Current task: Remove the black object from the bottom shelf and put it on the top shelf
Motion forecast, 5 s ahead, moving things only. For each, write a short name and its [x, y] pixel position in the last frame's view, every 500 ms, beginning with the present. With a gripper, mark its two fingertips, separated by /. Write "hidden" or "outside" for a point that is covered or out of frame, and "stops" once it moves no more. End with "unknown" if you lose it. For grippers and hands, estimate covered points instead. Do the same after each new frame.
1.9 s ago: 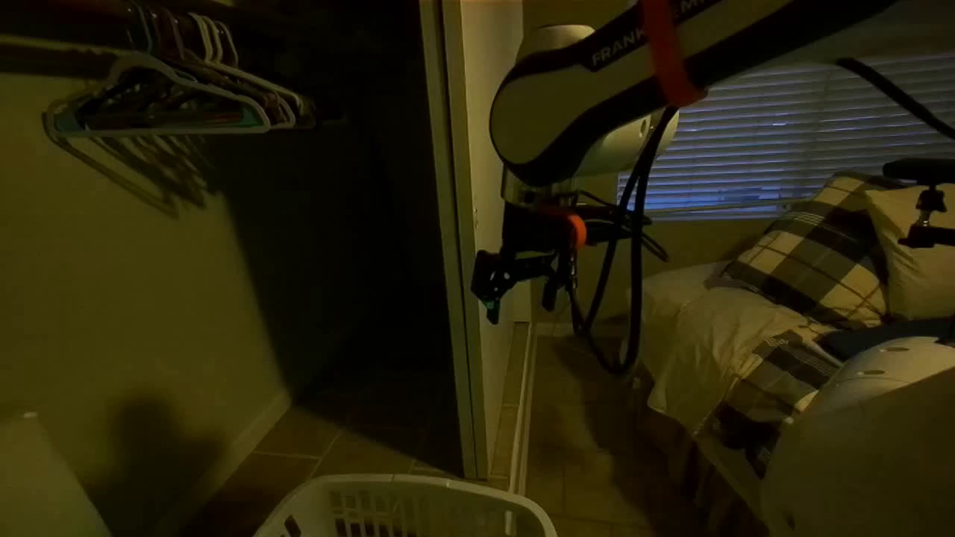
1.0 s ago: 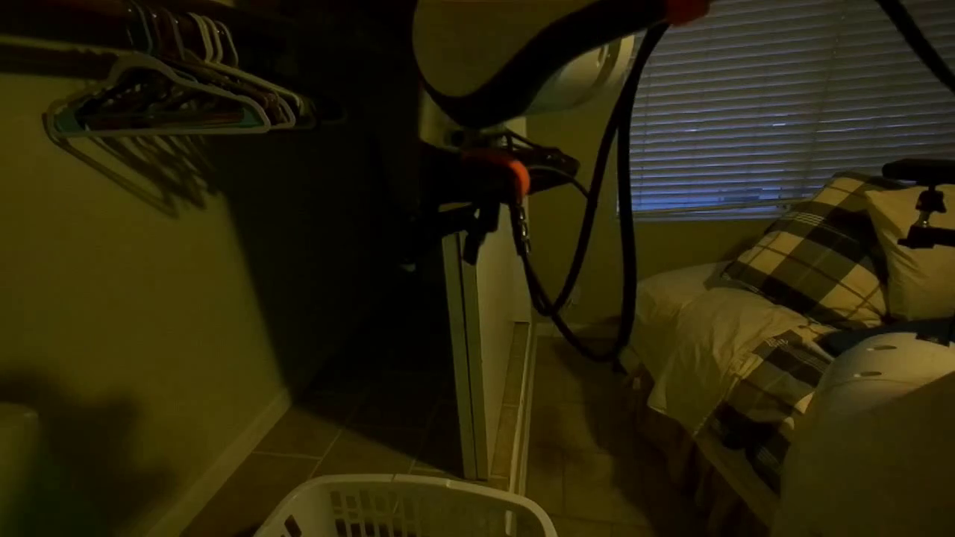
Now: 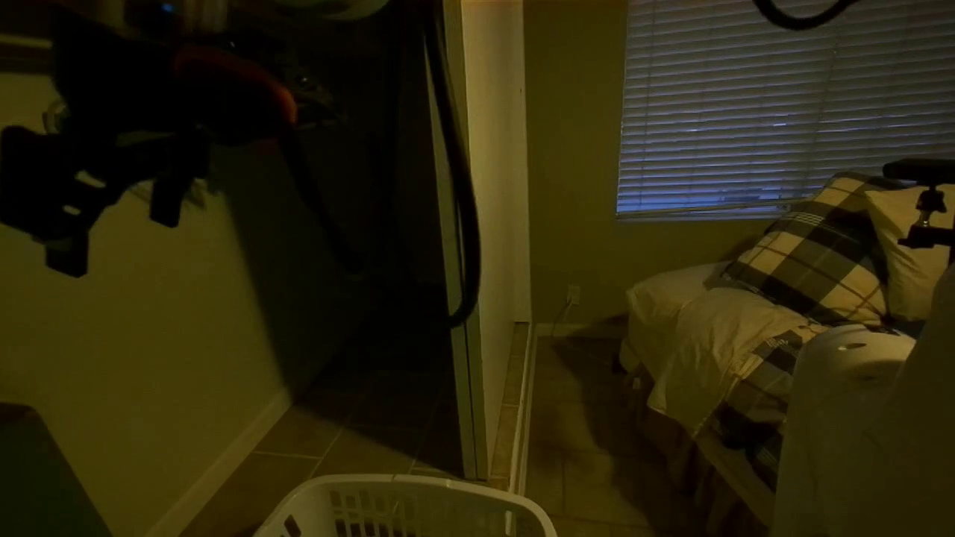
gripper: [160, 224]/[72, 269] [129, 237]/[35, 288] [60, 208]/outside outside outside outside outside outside outside outside outside

